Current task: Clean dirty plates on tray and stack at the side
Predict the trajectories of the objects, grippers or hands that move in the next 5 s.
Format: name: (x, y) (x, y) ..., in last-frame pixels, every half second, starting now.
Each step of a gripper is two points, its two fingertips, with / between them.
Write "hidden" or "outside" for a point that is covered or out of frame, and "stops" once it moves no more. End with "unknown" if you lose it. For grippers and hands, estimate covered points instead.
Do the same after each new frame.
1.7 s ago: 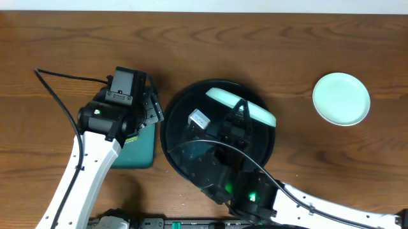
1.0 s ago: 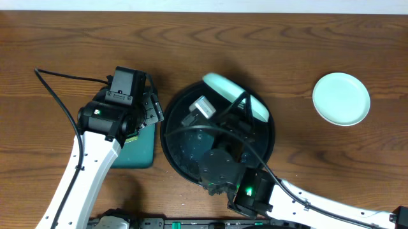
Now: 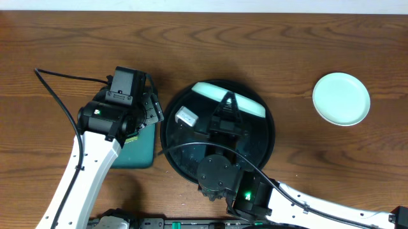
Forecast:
pale green plate: (228, 100) (228, 100) (227, 98) (251, 88) (273, 71) (258, 54) (259, 56) (254, 79) (247, 78) (256, 77) (270, 78)
robot's right gripper: (233, 95)/(233, 95) (226, 93)/(226, 93) (216, 92)/(216, 92) (253, 74)/(253, 74) (269, 57)/(269, 57) (288, 67)/(288, 67) (281, 69)/(281, 69) (249, 68)/(249, 68) (240, 67)/(240, 67) (278, 66)/(278, 66) (286, 82)/(286, 82)

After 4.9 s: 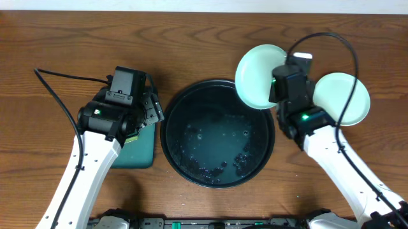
pale green plate: (263, 76) (296, 84) (329, 91) (347, 99) (347, 94) (341, 93) (335, 87) stops
pale green plate: (341, 99) (341, 99) (341, 99) (341, 99) (341, 99) (339, 96) (335, 90) stops
robot's left gripper: (129, 118)/(155, 108) (129, 118)/(155, 108) (129, 118)/(155, 108) (130, 118)/(155, 108) (130, 118)/(155, 108) (130, 118)/(155, 108) (129, 118)/(155, 108) (129, 118)/(155, 108) (125, 117)/(151, 107) (80, 139)/(111, 124) (56, 185)/(88, 167)
robot's right gripper: (292, 78)/(292, 78) (276, 88)/(276, 88) (351, 107)/(351, 107) (371, 123)/(371, 123) (381, 107)/(381, 107) (373, 110)/(373, 110) (353, 93)/(364, 102) (351, 94)/(364, 102) (333, 61)/(356, 65) (311, 65)/(351, 63) (311, 66)/(351, 63)

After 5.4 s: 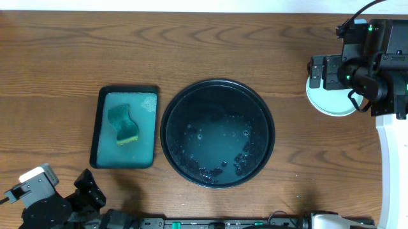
robot's right gripper: (311, 66)/(351, 64) (311, 66)/(351, 64) (311, 66)/(351, 64) (311, 66)/(351, 64) (331, 72)/(379, 72) (315, 124)/(358, 120) (293, 130)/(329, 123) (291, 127)/(324, 121) (284, 132)/(315, 129) stops

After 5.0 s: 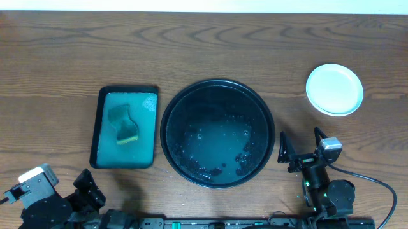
robot's left gripper: (55, 190)/(87, 171) (55, 190)/(87, 171) (55, 190)/(87, 171) (51, 158)/(84, 143) (62, 137)/(91, 125) (91, 124)/(117, 119) (102, 132)/(127, 125) (105, 133)/(130, 127) stops

